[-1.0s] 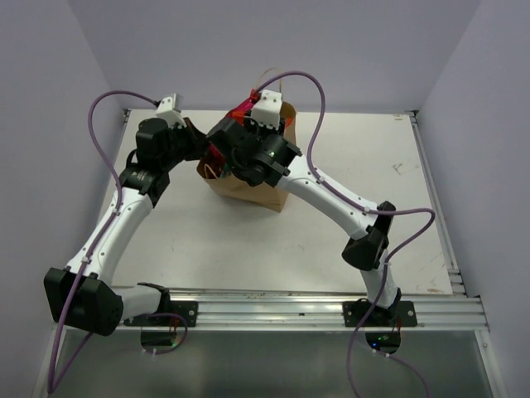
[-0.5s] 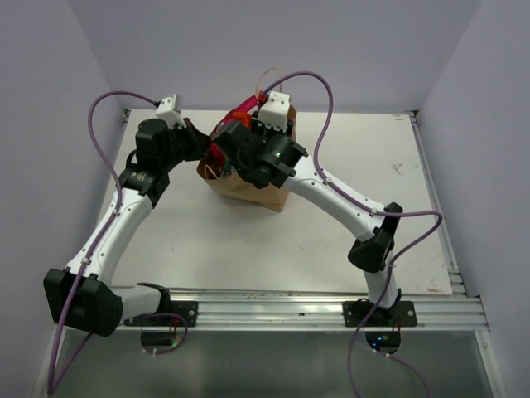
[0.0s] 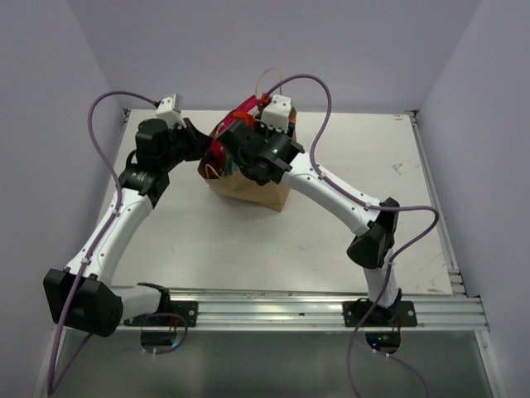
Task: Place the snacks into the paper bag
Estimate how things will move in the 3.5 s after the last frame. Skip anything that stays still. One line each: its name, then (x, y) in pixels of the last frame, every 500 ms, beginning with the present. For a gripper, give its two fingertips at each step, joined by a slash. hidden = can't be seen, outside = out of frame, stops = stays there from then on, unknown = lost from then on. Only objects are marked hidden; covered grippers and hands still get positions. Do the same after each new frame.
brown paper bag: (249, 158) (250, 158) (249, 157) (246, 153) (256, 162) (262, 174) (266, 178) (269, 177)
pink snack packet: (229, 136) (229, 136) (228, 135) (219, 138) (227, 149) (235, 162) (240, 169) (242, 168)
orange chip bag: (244, 142) (244, 142) (243, 142) (239, 144) (250, 154) (261, 166) (268, 171) (272, 170)
teal snack packet: (235, 167) (236, 167) (236, 167) (237, 164) (251, 173) (264, 186) (271, 193) (271, 193)
robot's left gripper: (213, 139)/(213, 139) (213, 139)/(213, 139) (209, 140)/(209, 140) (201, 146)/(201, 146) (216, 159)/(216, 159) (212, 175)/(212, 175) (216, 174)/(219, 174) (175, 136)/(200, 129)
robot's right gripper: (274, 135)/(288, 139) (270, 133)/(280, 136) (274, 135)/(274, 135) (285, 135)/(285, 135) (306, 140)/(306, 140) (317, 160)/(317, 160) (316, 162)/(328, 162) (335, 137)/(368, 139)

